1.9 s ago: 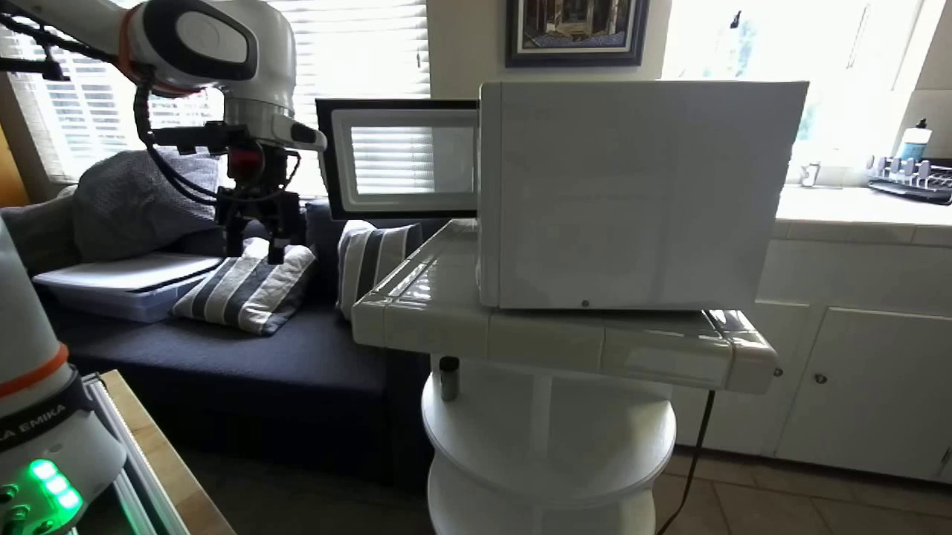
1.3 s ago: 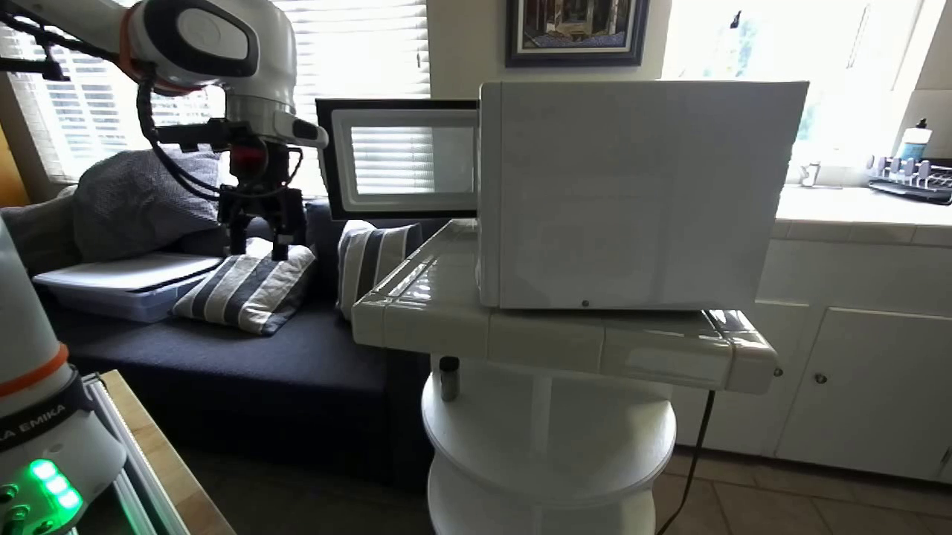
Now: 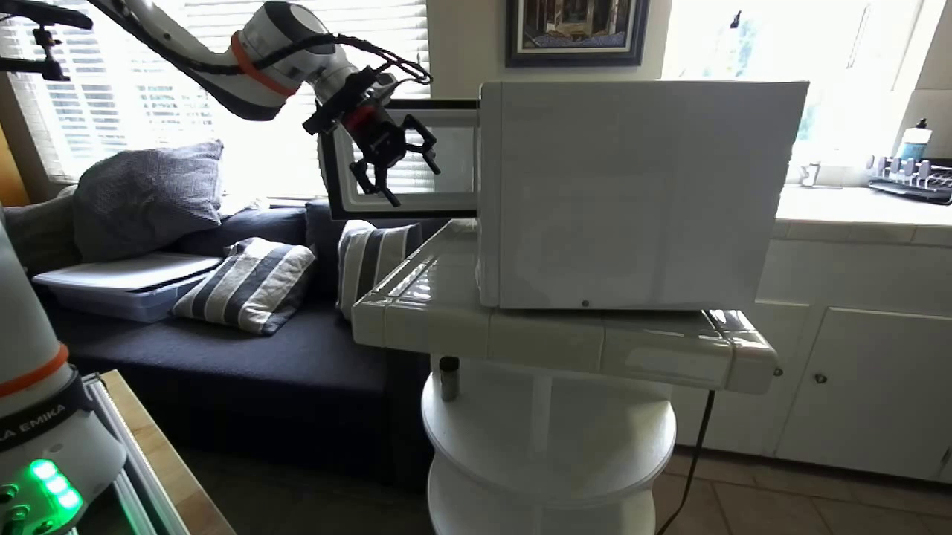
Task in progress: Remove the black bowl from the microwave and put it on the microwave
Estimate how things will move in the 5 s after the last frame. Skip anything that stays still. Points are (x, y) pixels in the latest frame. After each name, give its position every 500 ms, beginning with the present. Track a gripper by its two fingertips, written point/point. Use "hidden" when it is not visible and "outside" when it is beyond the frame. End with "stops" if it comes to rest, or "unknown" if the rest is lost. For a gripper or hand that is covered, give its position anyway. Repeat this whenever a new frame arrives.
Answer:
gripper: (437, 173)/(400, 204) (462, 176)/(432, 208) (471, 178)/(442, 210) (477, 169)/(449, 202) (502, 169)/(477, 204) (512, 193)/(502, 207) (522, 189)/(513, 205) (523, 202)/(520, 205) (522, 203)/(521, 205) (505, 193)/(504, 195) (480, 189)/(478, 192)

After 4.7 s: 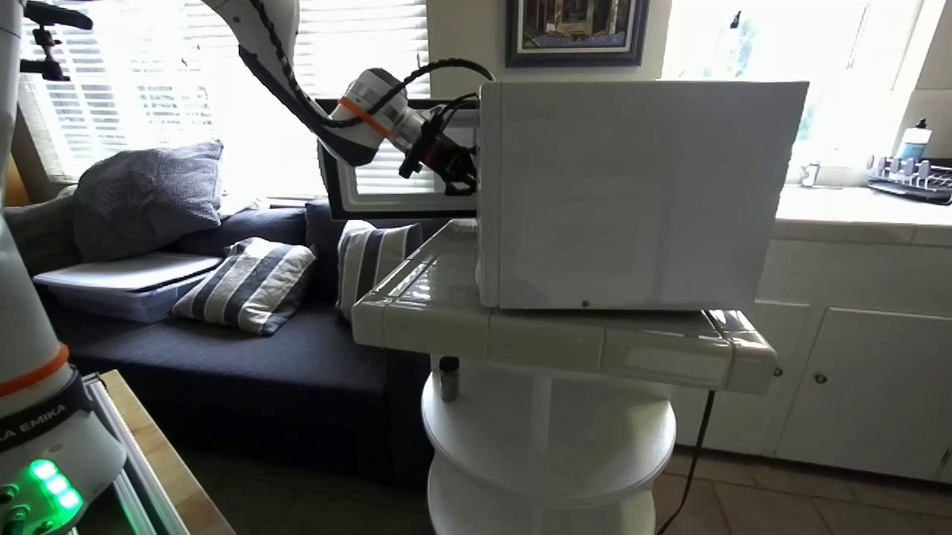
black bowl: hidden hidden (482, 161) (447, 131) (428, 91) (446, 42) (498, 13) (550, 29) (569, 53) (572, 64) (574, 69)
gripper: (496, 192)/(495, 194) (473, 183)/(472, 185) (441, 158)/(440, 160) (407, 129)/(405, 132) (385, 88)/(383, 91) (399, 36)/(396, 40) (458, 2)/(456, 6) (514, 24)/(512, 27) (532, 52)/(530, 55) (539, 66)/(537, 69) (540, 53)/(524, 75)

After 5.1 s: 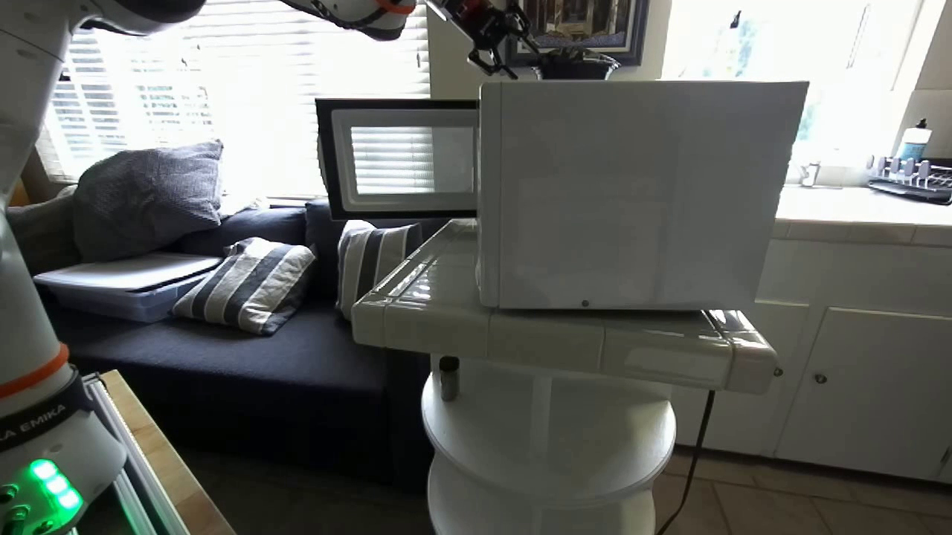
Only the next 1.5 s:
gripper: (536, 54)/(517, 77) (486, 39)/(449, 64) (456, 28)/(415, 48) (434, 54)/(401, 70)

